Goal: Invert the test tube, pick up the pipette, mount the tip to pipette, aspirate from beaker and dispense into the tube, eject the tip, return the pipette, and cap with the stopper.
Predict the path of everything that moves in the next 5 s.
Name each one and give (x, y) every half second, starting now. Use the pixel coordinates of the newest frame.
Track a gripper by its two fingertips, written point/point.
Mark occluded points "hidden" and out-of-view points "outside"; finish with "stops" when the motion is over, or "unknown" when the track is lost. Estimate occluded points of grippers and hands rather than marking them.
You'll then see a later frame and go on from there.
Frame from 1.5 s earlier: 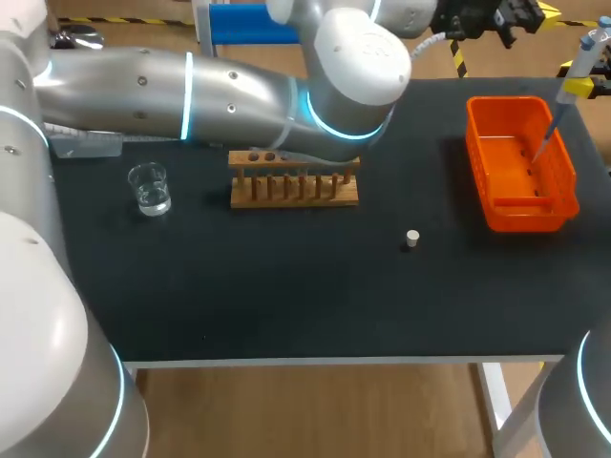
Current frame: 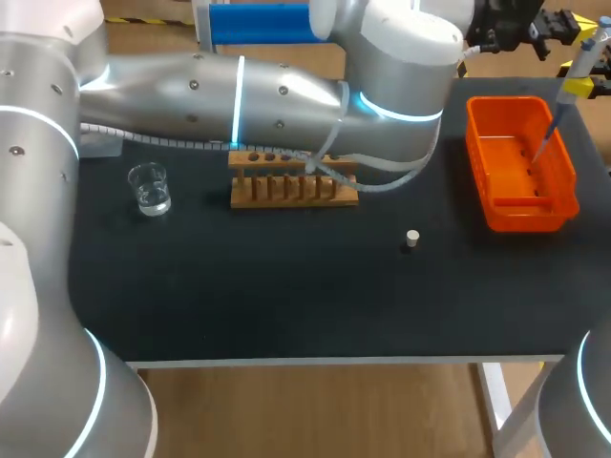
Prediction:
robot's left gripper: (597, 27)/(597, 27) (599, 30)/(599, 30) (600, 30)/(600, 30) (597, 33)/(597, 33) (595, 36)/(595, 36) (593, 38)/(593, 38) (592, 40)/(592, 40) (591, 41)/(591, 41) (594, 42)/(594, 42) (597, 44)/(597, 44) (597, 47)/(597, 47)

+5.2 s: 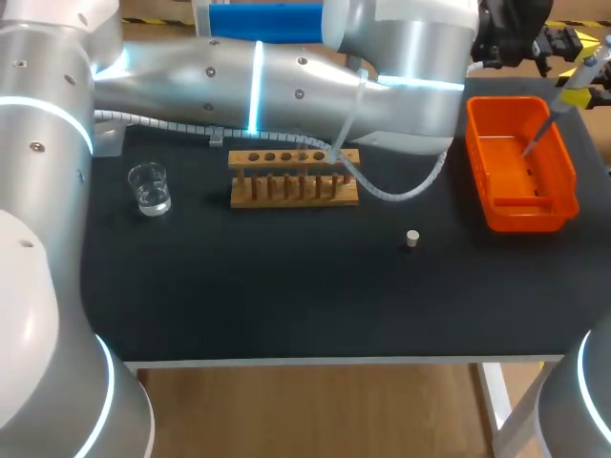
clear pipette tip: (528, 151) (533, 153) (544, 153) (549, 153) (550, 153) (550, 153) (552, 155) (551, 159) hidden hidden hidden
robot's left gripper: (598, 48)/(598, 48) (599, 45)/(599, 45) (593, 53)/(593, 53) (593, 48)/(593, 48) (593, 39)/(593, 39) (590, 34)/(590, 34) (590, 38)/(590, 38) (588, 44)/(588, 44) (589, 52)/(589, 52) (591, 41)/(591, 41) (581, 2)/(591, 24)

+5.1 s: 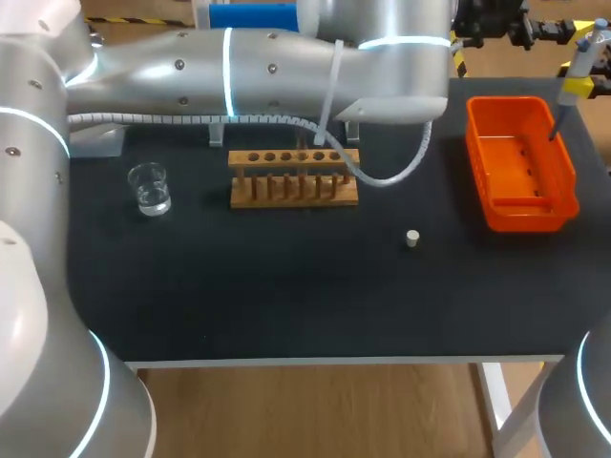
white and blue pipette: (578, 76) (578, 76) (578, 76) (578, 76) (578, 76) (578, 76) (578, 76) (578, 76) (578, 76) (578, 76) (563, 82)
robot's left gripper: outside/(594, 22) outside/(573, 16) outside/(551, 7) outside/(514, 26) (468, 22)/(471, 60) (421, 62)/(432, 100) (378, 82)/(395, 121) (365, 86)/(383, 124) stops

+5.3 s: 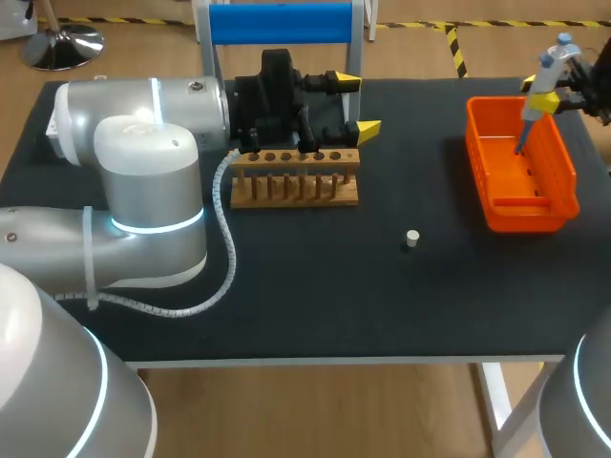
white and blue pipette: (541, 91) (481, 108) (432, 118) (399, 122) (376, 123) (365, 123) stops
robot's left gripper: (362, 85)/(380, 122) (362, 85)/(380, 122) (362, 85)/(380, 122) (362, 85)/(380, 122) (362, 85)/(380, 122) (363, 86)/(379, 121) (369, 98)/(373, 108) stops
robot's right gripper: (524, 100)/(518, 89) (461, 119)/(457, 108) (412, 126)/(409, 115) (379, 131)/(375, 120) (355, 131)/(352, 121) (345, 130)/(341, 119) (343, 132)/(340, 121) (346, 140)/(338, 117) (395, 129)/(384, 92) (383, 83)/(387, 51) (341, 56)/(351, 26)

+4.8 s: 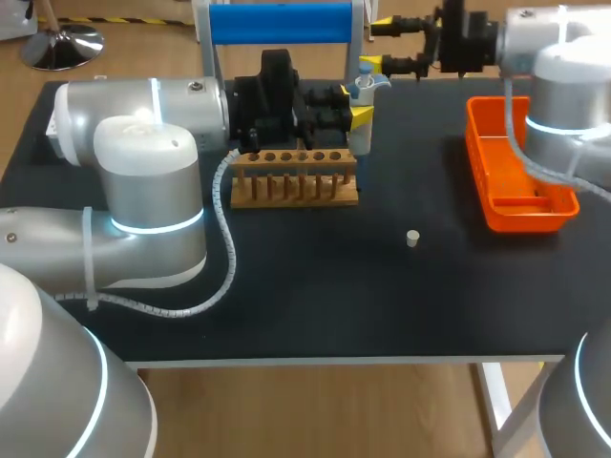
white and blue pipette: (362, 123) (362, 123) (362, 123) (362, 123) (362, 123) (331, 127) (254, 126) (204, 106) (204, 84) (204, 61) (210, 50)
robot's left gripper: (368, 98)/(373, 108) (368, 98)/(373, 108) (368, 98)/(373, 108) (368, 98)/(373, 108) (368, 98)/(373, 108) (340, 102)/(346, 110) (247, 105)/(256, 112) (184, 76)/(194, 83) (180, 42)/(191, 47) (196, 25)/(207, 29) (214, 16)/(225, 19)
robot's right gripper: (356, 60)/(364, 30) (326, 49)/(338, 21) (306, 43)/(320, 15) stops

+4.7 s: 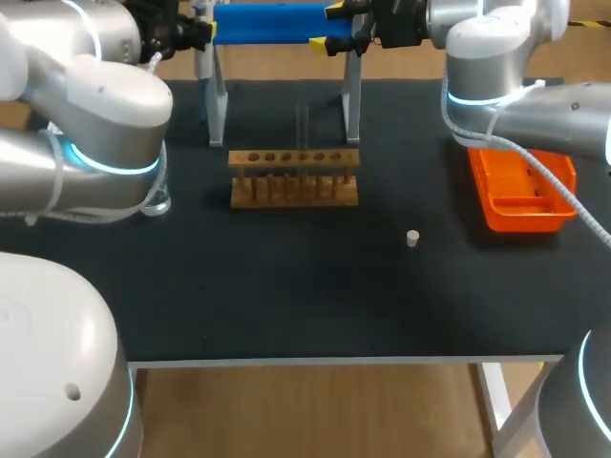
white and blue pipette: (204, 52) (214, 48) (224, 45) hidden hidden hidden hidden hidden (234, 48) stops
robot's left gripper: (203, 21)/(214, 24) (220, 14)/(231, 17) (220, 10)/(232, 12) (221, 7)/(233, 9) (224, 8)/(236, 9) (223, 13)/(235, 14) (220, 15)/(233, 16) (221, 19)/(233, 20) (222, 24)/(236, 24) (211, 19)/(254, 19) (224, 14)/(268, 14)

